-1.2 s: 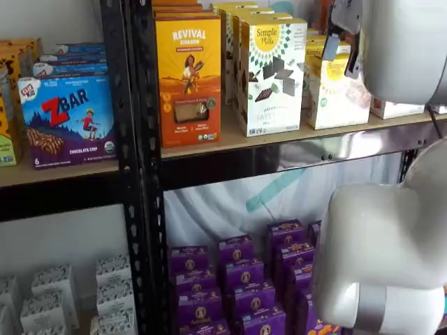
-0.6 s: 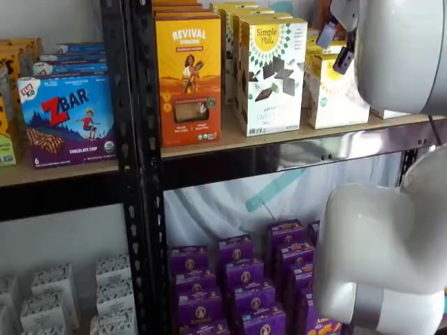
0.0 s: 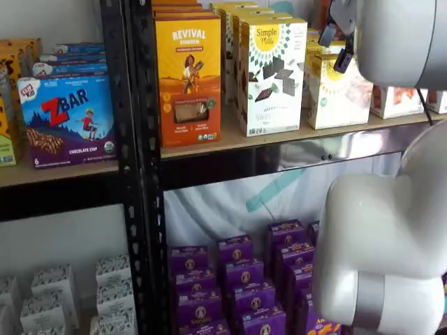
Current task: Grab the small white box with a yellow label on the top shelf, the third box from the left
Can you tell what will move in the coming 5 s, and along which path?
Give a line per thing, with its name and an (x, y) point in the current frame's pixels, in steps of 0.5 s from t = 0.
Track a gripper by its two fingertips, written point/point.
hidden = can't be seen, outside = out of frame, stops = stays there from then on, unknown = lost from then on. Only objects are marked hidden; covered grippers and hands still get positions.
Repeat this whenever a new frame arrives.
small white box with yellow label: (339, 91) (339, 91) (339, 91) (339, 91) (339, 91) (341, 91) (341, 91) (343, 92) (350, 95) (356, 103) (360, 108)
robot gripper: (323, 45)/(339, 71) (325, 54)/(342, 81) (326, 62)/(344, 89) (326, 66)/(342, 91) (328, 68)/(342, 91) (329, 73)/(340, 91) (329, 74)/(339, 90) (331, 75)/(341, 90) (339, 76)/(350, 93) (348, 82)/(358, 99) (352, 87)/(364, 104)

